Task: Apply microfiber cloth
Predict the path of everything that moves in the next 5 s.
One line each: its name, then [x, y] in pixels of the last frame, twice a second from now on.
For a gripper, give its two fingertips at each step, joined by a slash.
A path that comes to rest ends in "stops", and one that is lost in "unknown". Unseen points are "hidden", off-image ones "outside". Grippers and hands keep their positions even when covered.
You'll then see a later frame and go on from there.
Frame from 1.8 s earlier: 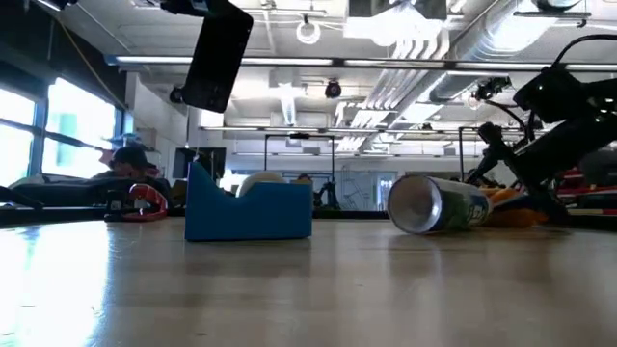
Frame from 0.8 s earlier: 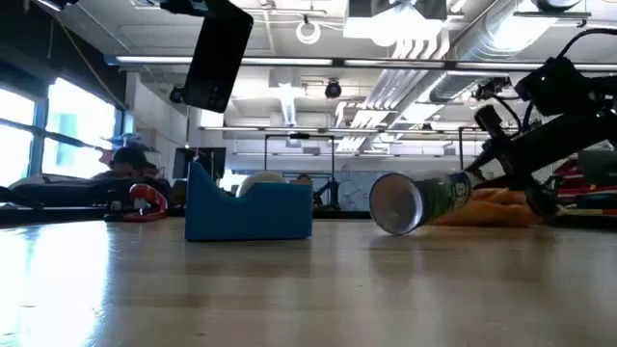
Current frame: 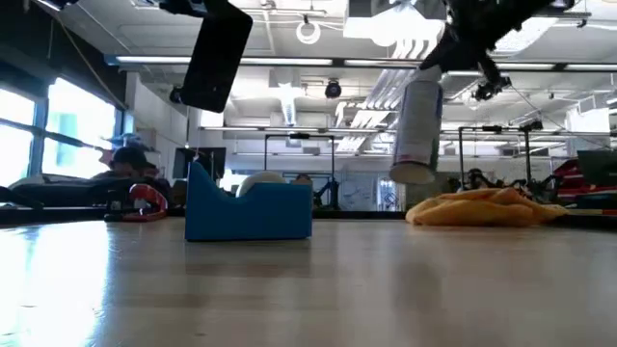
black smartphone: [218, 58] [217, 58] [217, 58] [217, 58] [216, 57] [222, 58] [250, 61] [279, 64] [289, 66] [287, 66] [279, 90]
white spray can: [418, 126] [461, 118] [519, 126] [514, 143] stops
orange microfiber cloth: [482, 209] [482, 209] [482, 209] [482, 209] [482, 209] [482, 209] [482, 209] [482, 209] [482, 210] [482, 212] [417, 188]
left gripper: [229, 15]/[226, 11] [228, 15]/[225, 11] [228, 15]/[225, 11] [228, 14]/[225, 10] [228, 13]/[224, 9] [232, 15]/[228, 10] [256, 20]/[252, 15] [280, 25]/[276, 20] [286, 27]/[282, 23] [281, 28]/[278, 23] [276, 55]/[276, 50]
right gripper: [435, 73]/[419, 67] [453, 49]/[463, 46] [496, 43]/[509, 41] [493, 58]/[507, 55] [491, 56]/[503, 50] [485, 44]/[489, 27] [473, 94]/[482, 83] [462, 145]/[475, 139] [457, 185]/[469, 182] [458, 218]/[465, 216] [414, 173]/[421, 171]

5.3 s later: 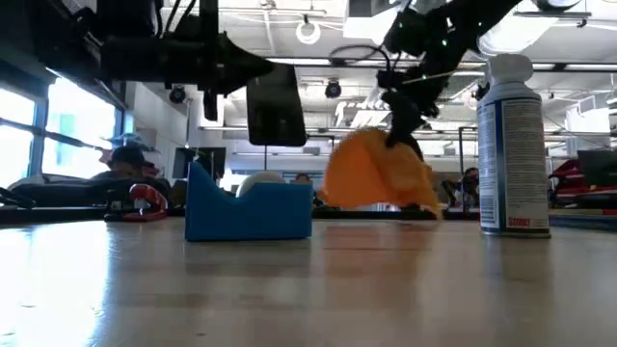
black smartphone: [275, 104] [271, 112] [278, 98] [285, 84] [286, 83] [285, 87] [282, 90] [281, 91] [284, 88] [286, 83] [285, 80]
orange microfiber cloth: [378, 173] [322, 117] [299, 88] [290, 72] [293, 70] [299, 80] [296, 81] [295, 74] [297, 75] [297, 76] [300, 80]
left gripper: [273, 71]/[275, 67] [266, 88]/[270, 83] [268, 79]/[272, 75] [272, 68]/[275, 64] [274, 66]/[277, 61] [274, 68]/[277, 63] [273, 72]/[276, 66] [271, 72]/[274, 67] [273, 70]/[276, 64] [274, 66]/[277, 60] [272, 63]/[275, 58]
right gripper: [388, 146]/[394, 145] [333, 90]/[337, 87] [293, 68]/[296, 64] [271, 54]/[274, 51] [277, 49]/[280, 45] [288, 57]/[291, 53] [274, 66]/[277, 62] [253, 67]/[256, 63] [256, 72]/[259, 69] [272, 70]/[275, 67] [289, 58]/[292, 54]

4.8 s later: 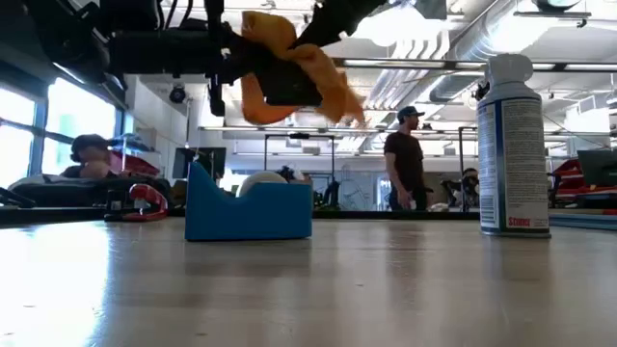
black smartphone: [285, 79] [283, 81] [285, 77] [285, 67] [284, 63] [285, 66] [285, 68] [285, 70] [285, 68] [284, 65] [283, 60]
orange microfiber cloth: [295, 72] [307, 92] [302, 67] [299, 67] [305, 70] [308, 68] [303, 68] [298, 68] [296, 63] [295, 57] [297, 58]
left gripper: [273, 63]/[276, 57] [272, 65]/[275, 59] [273, 59]/[276, 53] [271, 49]/[274, 43] [271, 42]/[274, 37] [272, 46]/[275, 40] [272, 47]/[275, 42] [273, 49]/[276, 43] [273, 47]/[275, 41] [272, 45]/[275, 39] [271, 41]/[274, 35]
right gripper: [286, 50]/[289, 46] [292, 70]/[295, 67] [278, 54]/[281, 50] [287, 38]/[290, 34] [299, 31]/[302, 27] [291, 29]/[294, 25] [273, 46]/[277, 43] [255, 63]/[260, 60] [254, 59]/[258, 56] [256, 50]/[261, 47] [255, 53]/[260, 50]

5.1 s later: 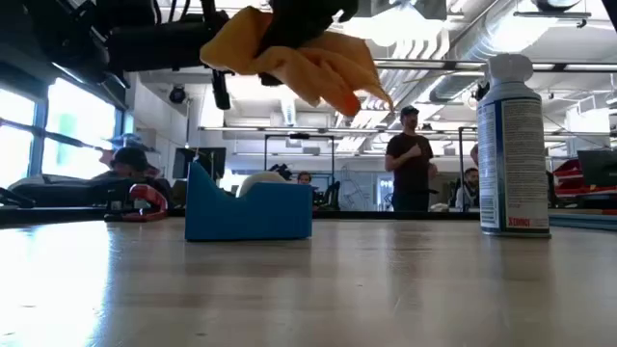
black smartphone: [283, 59] [279, 36] [273, 11] [270, 0] hidden hidden [284, 4] [287, 11] [283, 8] [278, 10] [271, 27]
orange microfiber cloth: [298, 60] [313, 50] [326, 36] [324, 31] [326, 20] [312, 13] [279, 5] [272, 12] [294, 34] [330, 65] [335, 90]
left gripper: [271, 40]/[274, 34] [267, 21]/[268, 17] [263, 2]/[261, 0] [259, 0]/[257, 0] [262, 0]/[260, 0] [268, 0]/[266, 0] [274, 0]/[272, 0] [276, 1]/[274, 0] [271, 1]/[269, 0] [266, 0]/[263, 0] [266, 6]/[262, 4]
right gripper: [254, 58]/[258, 55] outside outside outside outside outside outside outside outside [346, 24]/[347, 19] [338, 33]/[339, 28]

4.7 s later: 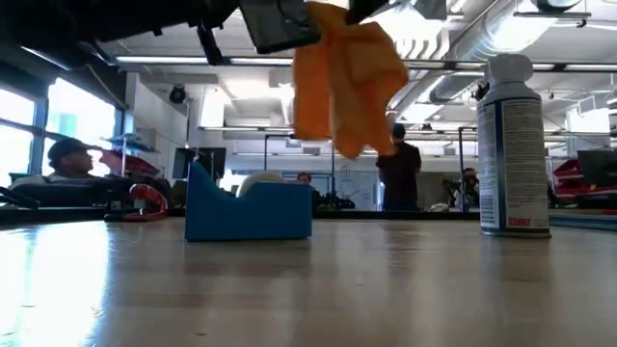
black smartphone: [277, 14] [267, 36] [261, 51] [270, 40] [268, 38] [266, 35] [268, 40] [272, 48] [278, 57] [286, 62] [295, 67]
orange microfiber cloth: [345, 79] [327, 97] [312, 108] [308, 93] [311, 77] [314, 61] [314, 61] [313, 65] [316, 67] [317, 90] [318, 112]
left gripper: [264, 0]/[260, 0] [267, 10]/[264, 6] [270, 22]/[268, 13] [274, 36]/[274, 24] [272, 38]/[272, 26] [269, 39]/[269, 28] [271, 45]/[272, 33] [275, 51]/[275, 39] [280, 60]/[281, 48] [286, 63]/[287, 51] [293, 66]/[294, 54]
right gripper: [346, 24]/[347, 19] [333, 39]/[334, 34] [319, 45]/[319, 40] [301, 26]/[300, 20] [278, 22]/[277, 17] [254, 18]/[253, 13] [251, 21]/[250, 17] [252, 27]/[252, 23] [248, 29]/[249, 25] [268, 37]/[268, 32] [287, 44]/[288, 40]

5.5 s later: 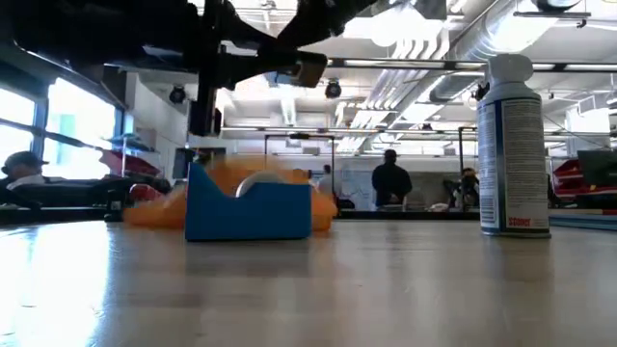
black smartphone: [294, 68] [280, 74] [244, 86] [209, 98] [196, 101] [198, 99] [200, 98] [219, 82] [237, 67] stops
orange microfiber cloth: [235, 198] [231, 202] [231, 203] [231, 204] [244, 185] [264, 152] [284, 119] [287, 108] [285, 106] [283, 113] [282, 120]
left gripper: [292, 62]/[292, 49] [284, 58]/[283, 45] [247, 73]/[248, 60] [210, 88]/[212, 75] [197, 93]/[198, 81] [198, 93]/[200, 80] [199, 93]/[201, 79] [219, 75]/[221, 62] [239, 58]/[241, 44] stops
right gripper: [273, 50]/[271, 45] [313, 44]/[314, 40] [286, 108]/[289, 107] [258, 171]/[264, 173] [254, 163]/[260, 164] [267, 108]/[268, 106] [280, 53]/[277, 47] [253, 33]/[250, 28] [226, 26]/[224, 21] [244, 29]/[240, 24] [261, 33]/[257, 27]

